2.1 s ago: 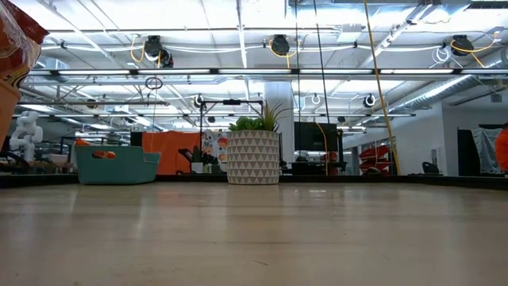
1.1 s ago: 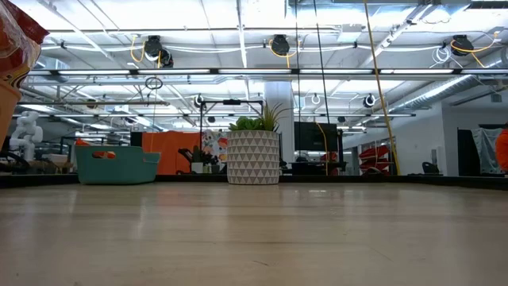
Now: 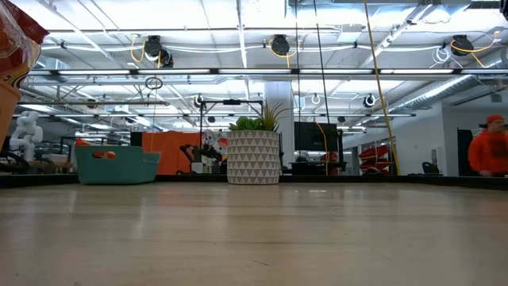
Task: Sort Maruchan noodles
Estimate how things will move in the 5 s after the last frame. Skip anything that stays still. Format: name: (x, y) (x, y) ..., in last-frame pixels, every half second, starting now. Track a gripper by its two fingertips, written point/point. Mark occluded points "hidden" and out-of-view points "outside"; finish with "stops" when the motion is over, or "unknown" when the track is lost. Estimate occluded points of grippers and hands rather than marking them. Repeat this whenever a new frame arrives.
red snack bag: (16, 48) (16, 48) (16, 48) (16, 48) hidden hidden hidden hidden (1, 13) stops
robot's right gripper: outside outside (314, 38)/(310, 98) (43, 125)/(72, 142) outside outside outside outside (113, 97)/(119, 98) (202, 66)/(205, 68) (228, 16)/(229, 22)

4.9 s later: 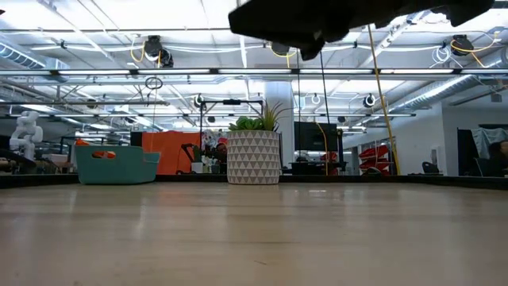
robot's left gripper: outside outside outside outside outside outside outside outside outside (123, 15)/(123, 15) (134, 50)/(134, 49)
robot's right gripper: (228, 22)/(230, 28) (228, 14)/(230, 20) (228, 14)/(230, 20) (230, 10)/(231, 16) (229, 4)/(231, 11) outside/(218, 0) outside (252, 3)/(252, 3) (268, 31)/(268, 31) (279, 50)/(279, 50) (304, 51)/(304, 51)

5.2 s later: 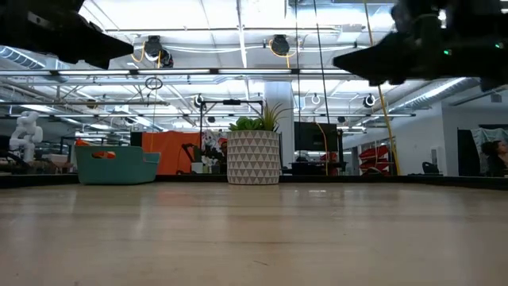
robot's left gripper: (133, 50)/(133, 50) (130, 57)/(130, 57) (124, 58)/(123, 58) (115, 53)/(114, 52) (112, 61)/(111, 61) (111, 66)/(110, 66) (110, 71)/(109, 70) (106, 80)/(105, 80) (107, 51)/(106, 50) (116, 66)/(115, 66) (116, 66)/(115, 66)
robot's right gripper: (329, 59)/(329, 59) (366, 46)/(366, 46) (373, 54)/(373, 54) (382, 68)/(382, 68) (385, 97)/(385, 97) (398, 108)/(398, 108) (401, 69)/(401, 69) (401, 71)/(401, 71) (401, 64)/(401, 64) stops

